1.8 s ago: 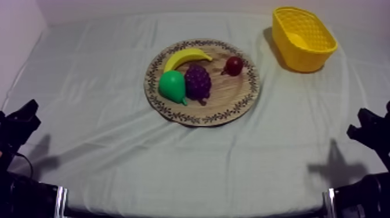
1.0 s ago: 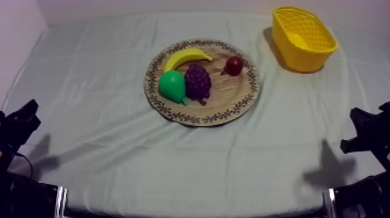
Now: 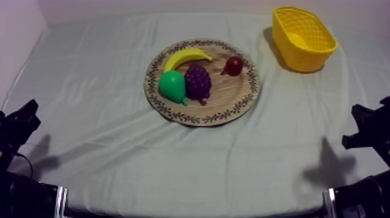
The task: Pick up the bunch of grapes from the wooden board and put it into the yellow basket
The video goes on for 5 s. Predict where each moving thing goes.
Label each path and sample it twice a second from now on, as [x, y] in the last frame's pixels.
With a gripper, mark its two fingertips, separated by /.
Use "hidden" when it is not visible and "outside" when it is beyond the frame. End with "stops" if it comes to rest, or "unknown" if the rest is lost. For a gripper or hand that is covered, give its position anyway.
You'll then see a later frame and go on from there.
robot's right gripper: [356, 111]/[356, 111] [360, 84]/[360, 84] [349, 45]/[350, 45] [327, 8]/[327, 8] outside outside outside outside outside outside outside

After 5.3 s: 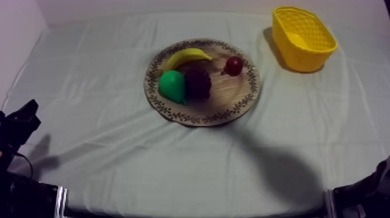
purple toy grape bunch: [197, 83] [197, 83] [197, 83] [197, 83] [197, 83] [197, 83] [197, 83] [198, 82] [201, 82] [204, 82] [208, 79]
robot's right gripper: outside outside [176, 14]/[222, 6] [185, 46]/[227, 37] [185, 71]/[224, 61] [180, 82]/[217, 71] [178, 84]/[214, 74] [183, 84]/[218, 75] [185, 86]/[218, 77] [190, 84]/[213, 78] [191, 82]/[215, 75]

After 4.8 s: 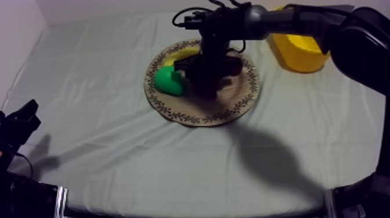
purple toy grape bunch: [204, 82] [215, 75] [263, 57] [309, 38] [330, 26] [326, 17] [312, 23] [302, 28] [298, 34] [298, 40] [300, 41]
robot's right gripper: [190, 84]/[213, 77] [196, 77]/[221, 69] [235, 68]/[258, 58] [289, 31]/[313, 29] [313, 17]/[336, 19] [308, 5]/[331, 8] [296, 11]/[316, 14] [284, 27]/[303, 29] [282, 31]/[301, 32] [281, 30]/[310, 32] [302, 27]/[323, 29]

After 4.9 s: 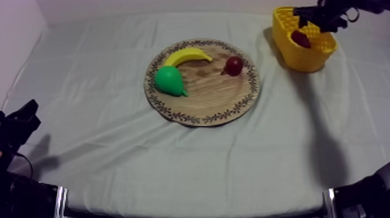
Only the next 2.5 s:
robot's right gripper: [296, 26]/[320, 28] [328, 42]/[342, 43] [348, 89]/[353, 88] [358, 115]/[359, 115] [366, 113]/[367, 113] [360, 118]/[361, 118]

